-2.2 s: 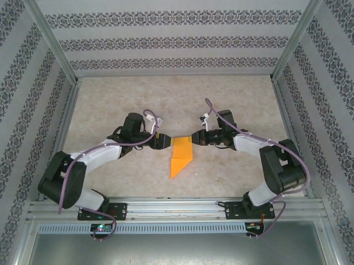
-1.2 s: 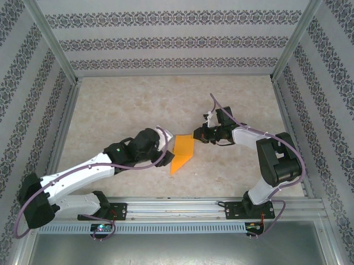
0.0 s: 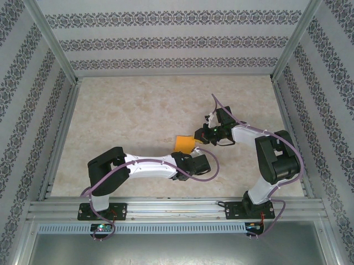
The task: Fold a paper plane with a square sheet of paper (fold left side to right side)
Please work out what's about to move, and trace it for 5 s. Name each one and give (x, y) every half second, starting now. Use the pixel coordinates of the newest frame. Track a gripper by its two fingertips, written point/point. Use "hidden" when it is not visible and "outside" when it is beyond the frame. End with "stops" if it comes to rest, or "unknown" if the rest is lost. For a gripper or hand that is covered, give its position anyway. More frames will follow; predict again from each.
orange paper sheet: (182, 151) (182, 151) (182, 152) (183, 152) (184, 152) (191, 150) (193, 150) (194, 149) stops
robot's left gripper: (179, 159)/(186, 168) (177, 161)/(182, 168) (179, 164)/(179, 165) (177, 166)/(178, 166) (183, 164)/(183, 164) (190, 161)/(191, 161) (195, 159)/(195, 159) (196, 157)/(196, 157) (196, 158)/(196, 158) (196, 158)/(197, 158) (191, 158)/(194, 156)
robot's right gripper: (193, 139)/(193, 139) (193, 139)/(193, 139) (195, 140)/(195, 140) (210, 130)/(216, 133) (213, 137)/(220, 141) (208, 140)/(214, 144) (199, 142)/(205, 146) (196, 144)/(202, 148) stops

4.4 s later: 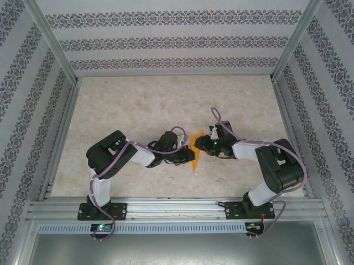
robot's left gripper: (196, 158)/(196, 158) (192, 159)/(195, 157) (192, 153)/(195, 151) (191, 153)/(193, 152) (192, 153)/(194, 152) (191, 152)/(194, 151) (192, 152)/(195, 151) (193, 153)/(196, 151) (197, 154)/(197, 154) (195, 154)/(195, 154) (192, 152)/(192, 152)

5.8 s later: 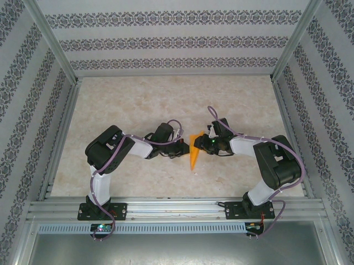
robot's left gripper: (191, 152)/(191, 152) (190, 152)/(191, 152) (190, 152)/(191, 152) (190, 152)/(190, 152) (190, 152)/(190, 152) (190, 152)/(190, 152) (190, 152)/(190, 152) (190, 152)/(190, 152) (190, 152)/(190, 152) (181, 146)/(182, 146) (198, 152)/(198, 152)

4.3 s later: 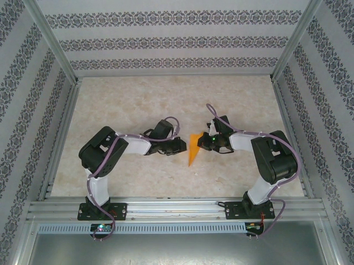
robot's left gripper: (185, 150)/(187, 149) (191, 150)/(191, 150) (197, 155)/(197, 155) (193, 160)/(194, 160) (193, 160)/(193, 160) (192, 157)/(194, 157) (187, 157)/(194, 156) (188, 158)/(191, 157) (188, 158)/(191, 157) (189, 151)/(192, 151) (194, 156)/(195, 156)

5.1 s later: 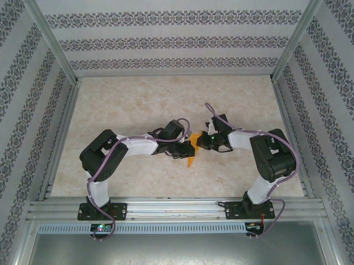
robot's right gripper: (197, 145)/(197, 145) (197, 145)/(197, 145) (197, 145)/(197, 145) (197, 145)/(197, 145) (199, 139)/(199, 139) (194, 148)/(194, 148) (192, 149)/(192, 149) (193, 146)/(193, 146) (197, 142)/(197, 142) (201, 136)/(202, 136) (208, 128)/(208, 128)

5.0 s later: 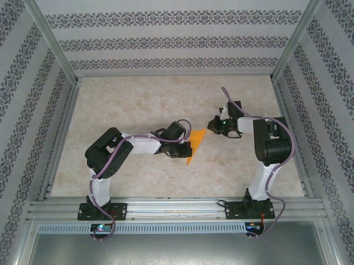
robot's left gripper: (190, 156)/(190, 156) (190, 156)/(190, 156) (190, 156)/(190, 156) (188, 157)/(188, 157) (191, 161)/(191, 161) (190, 162)/(191, 162) (190, 162)/(190, 162) (190, 163)/(190, 163) (190, 163)/(190, 163) (187, 167)/(187, 167) (190, 161)/(190, 161)
robot's right gripper: (208, 128)/(208, 128) (201, 135)/(201, 135) (192, 147)/(192, 147) stops

